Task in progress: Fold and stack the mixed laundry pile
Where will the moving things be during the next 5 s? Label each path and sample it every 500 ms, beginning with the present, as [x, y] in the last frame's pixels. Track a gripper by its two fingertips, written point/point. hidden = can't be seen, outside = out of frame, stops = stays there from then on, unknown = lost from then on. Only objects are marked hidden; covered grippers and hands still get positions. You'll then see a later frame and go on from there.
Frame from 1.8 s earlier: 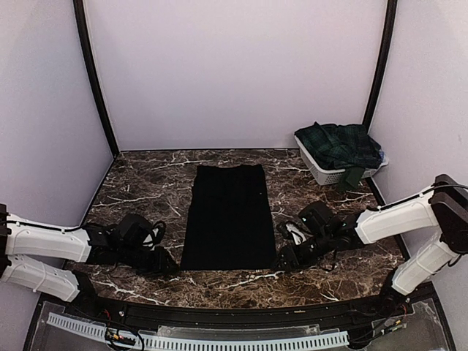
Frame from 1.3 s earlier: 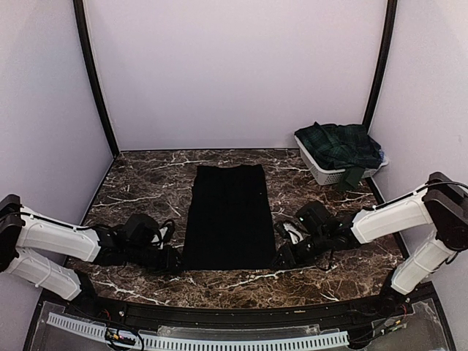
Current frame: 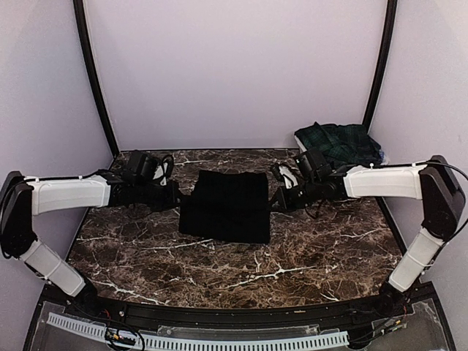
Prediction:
black t-shirt: [227, 208] [231, 192] [231, 190] [231, 207] [230, 232] [232, 224] [233, 224] [226, 243] stops
robot's left gripper: [186, 201]/[186, 201] [198, 172]/[199, 172] [203, 182]/[204, 182] [203, 203]/[203, 203] [193, 219]/[193, 219] [194, 200]/[195, 200] [200, 211]/[200, 211] [179, 221]/[193, 219] [183, 186]/[201, 194] [222, 202]/[227, 221] [230, 217]/[230, 228]
robot's right gripper: [267, 207]/[268, 207] [268, 177]/[269, 177] [264, 184]/[264, 184] [264, 204]/[265, 204] [270, 223]/[271, 223] [275, 203]/[276, 203] [270, 213]/[270, 213] [267, 242]/[268, 242] [275, 226]/[293, 225] [257, 193]/[265, 193] [239, 204]/[244, 204]

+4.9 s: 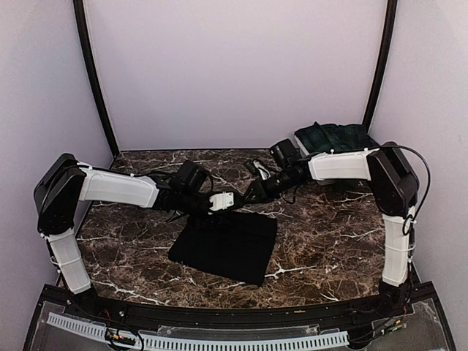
robot's left gripper: [230, 216]/[230, 227] [232, 220]/[232, 230] [233, 225]/[233, 225] [238, 214]/[238, 214] [242, 206]/[242, 206] [238, 203]/[240, 217] [222, 171]/[234, 190] [198, 185]/[211, 194] [194, 189]/[206, 196] [197, 198]/[205, 204] [203, 206]/[208, 211]
robot's right gripper: [241, 202]/[246, 202] [235, 216]/[239, 216] [235, 217]/[238, 217] [235, 218]/[237, 218] [235, 218]/[238, 218] [249, 197]/[254, 197] [260, 202]/[266, 201] [264, 227]/[271, 224] [267, 228]/[275, 225] [269, 229]/[271, 229] [272, 228]/[272, 228]

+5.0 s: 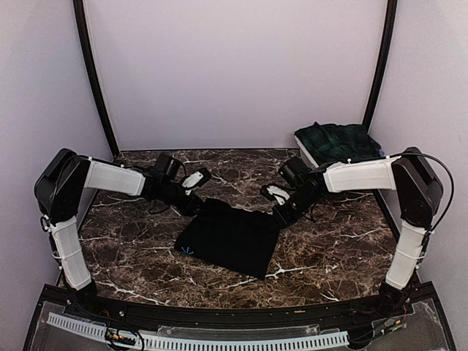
black t-shirt: [230, 237] [233, 234] [235, 230] [235, 226] [235, 225] [234, 223] [231, 218] stops
robot's left gripper: [203, 206]/[208, 211] [207, 196]/[207, 196] [210, 199]/[210, 199] [194, 194]/[207, 198] [196, 171]/[216, 170] [215, 203]/[229, 196] [197, 197]/[212, 187] [205, 206]/[219, 196] [198, 229]/[211, 217] [200, 196]/[222, 194] [203, 225]/[227, 223]
robot's right gripper: [272, 228]/[272, 228] [279, 216]/[280, 216] [279, 214]/[280, 214] [269, 187]/[284, 184] [255, 174]/[272, 176] [246, 205]/[262, 210] [245, 181]/[261, 186] [222, 205]/[236, 208] [235, 225]/[246, 232] [250, 197]/[263, 202] [240, 209]/[254, 213]

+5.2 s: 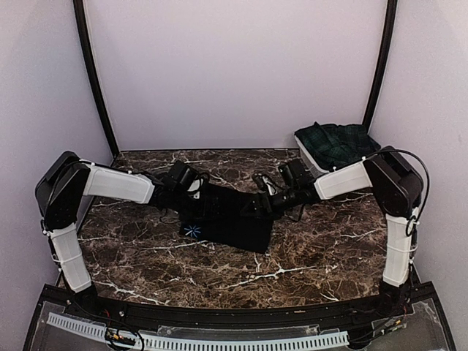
black t-shirt: [230, 217] [226, 222] [223, 226] [223, 226] [227, 226] [224, 228] stops
robot's left gripper: [201, 219]/[224, 215] [198, 185]/[221, 185] [232, 225]/[241, 233] [249, 243]/[256, 251] [254, 243]/[260, 252] [254, 250]/[255, 253] [252, 251]/[252, 252] [248, 253]/[248, 254] [250, 241]/[251, 242] stops
robot's right gripper: [241, 215]/[255, 218] [226, 229]/[240, 232] [264, 200]/[278, 206] [272, 202]/[286, 208] [277, 204]/[291, 210] [277, 207]/[291, 213] [271, 217]/[283, 226] [266, 218]/[278, 231] [268, 219]/[280, 234] [256, 228]/[267, 246] [247, 226]/[256, 243]

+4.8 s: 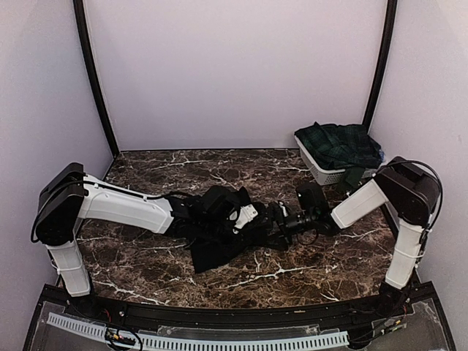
black t-shirt: [223, 229] [224, 230] [223, 231] [253, 223] [293, 177] [250, 205] [222, 234] [222, 241] stops
robot's left gripper: [250, 242]/[250, 243] [250, 244]/[250, 245] [249, 247]/[250, 248] [228, 221]/[244, 237] [198, 202]/[219, 211] [149, 186]/[174, 182] [132, 188]/[156, 180] [159, 207]/[175, 205] [176, 223]/[191, 223] [189, 228]/[190, 228] [174, 246]/[175, 246]
robot's right gripper: [249, 227]/[260, 245] [243, 225]/[250, 239] [248, 225]/[248, 226] [266, 203]/[266, 204] [282, 151]/[282, 151] [225, 202]/[225, 201] [220, 257]/[221, 246] [218, 221]/[232, 203] [234, 243]/[244, 233] [238, 258]/[248, 246] [251, 266]/[259, 256]

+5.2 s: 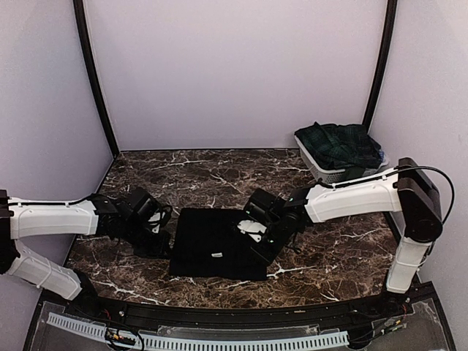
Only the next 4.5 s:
robot's left gripper: [172, 257]/[173, 257] [170, 251]/[170, 251] [171, 254]/[171, 254] [172, 255]/[172, 255] [172, 254]/[172, 254] [168, 274]/[168, 274] [165, 253]/[177, 250] [181, 261]/[194, 258] [186, 251]/[199, 246] [184, 189]/[199, 185]
robot's right gripper: [256, 261]/[257, 260] [256, 251]/[260, 245] [252, 271]/[258, 261] [254, 265]/[260, 255] [257, 257]/[257, 256] [264, 269]/[264, 268] [257, 268]/[266, 253] [234, 240]/[246, 228] [240, 257]/[250, 248] [224, 226]/[236, 217]

